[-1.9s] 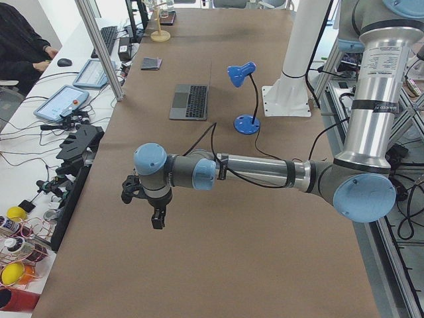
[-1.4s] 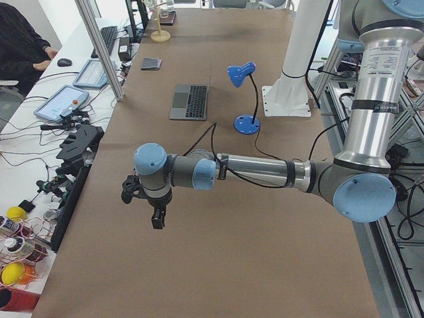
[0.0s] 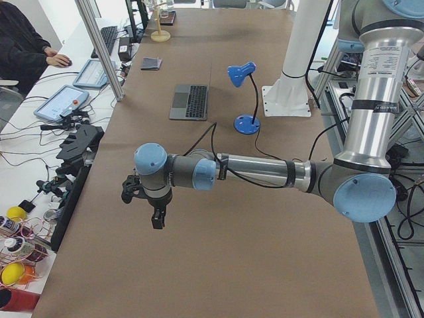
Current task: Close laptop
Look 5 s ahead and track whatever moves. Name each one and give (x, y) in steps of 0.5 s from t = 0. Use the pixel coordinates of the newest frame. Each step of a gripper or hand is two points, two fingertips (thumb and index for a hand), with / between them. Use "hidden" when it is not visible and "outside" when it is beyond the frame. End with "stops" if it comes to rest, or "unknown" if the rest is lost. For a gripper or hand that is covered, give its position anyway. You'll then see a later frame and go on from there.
hand on the left: (65, 56)/(71, 61) (64, 56)/(70, 61) (64, 56)/(70, 61) (63, 56)/(69, 61) (62, 56)/(68, 60) (57, 59)/(62, 62) (52, 61)/(56, 64) (47, 64)/(50, 66) stops
robot's left gripper: (162, 225)/(167, 202) (162, 224)/(167, 201) (160, 221)/(165, 198) (156, 190)/(162, 170) (175, 158)/(177, 142) (201, 133)/(201, 127) (213, 122)/(213, 122) (220, 111)/(220, 111) (221, 103)/(221, 103) (219, 98)/(219, 98) (214, 94)/(214, 94)
robot's right gripper: (205, 8)/(204, 4) (204, 7)/(204, 4) (203, 7)/(202, 3) (195, 13)/(195, 9) (197, 26)/(198, 23) (209, 39)/(209, 38) (220, 49)/(220, 49) (226, 57)/(226, 57) (223, 63)/(223, 63) (217, 68)/(217, 68) (209, 73)/(209, 73)

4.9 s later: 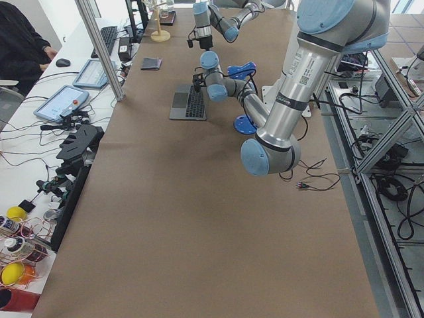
robot's left gripper: (216, 94)/(216, 94) (202, 93)/(202, 93) (192, 94)/(192, 94) (185, 102)/(185, 102) (181, 106)/(181, 106) (180, 109)/(180, 109) (179, 109)/(179, 109) (178, 106)/(178, 106) (176, 105)/(176, 105) (172, 105)/(172, 103) (160, 127)/(160, 114)
robot's right gripper: (210, 73)/(210, 73) (202, 70)/(202, 70) (192, 76)/(192, 76) (185, 79)/(185, 79) (181, 85)/(181, 85) (182, 87)/(182, 87) (184, 90)/(184, 90) (186, 93)/(186, 93) (182, 88)/(182, 88) (176, 73)/(176, 72) (180, 47)/(182, 42)

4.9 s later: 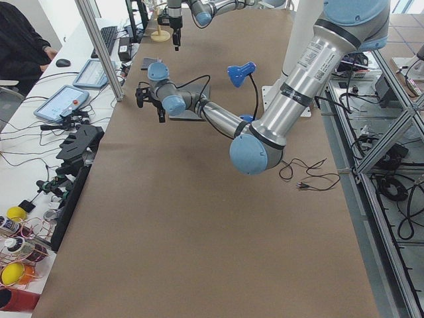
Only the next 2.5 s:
robot's left gripper: (162, 122)/(162, 112) (157, 151)/(160, 135) (163, 193)/(168, 173) (169, 226)/(173, 203) (168, 234)/(172, 209) (167, 234)/(171, 209)
robot's right gripper: (179, 51)/(180, 47) (186, 30)/(186, 23) (196, 14)/(195, 9) (204, 11)/(204, 6) stops

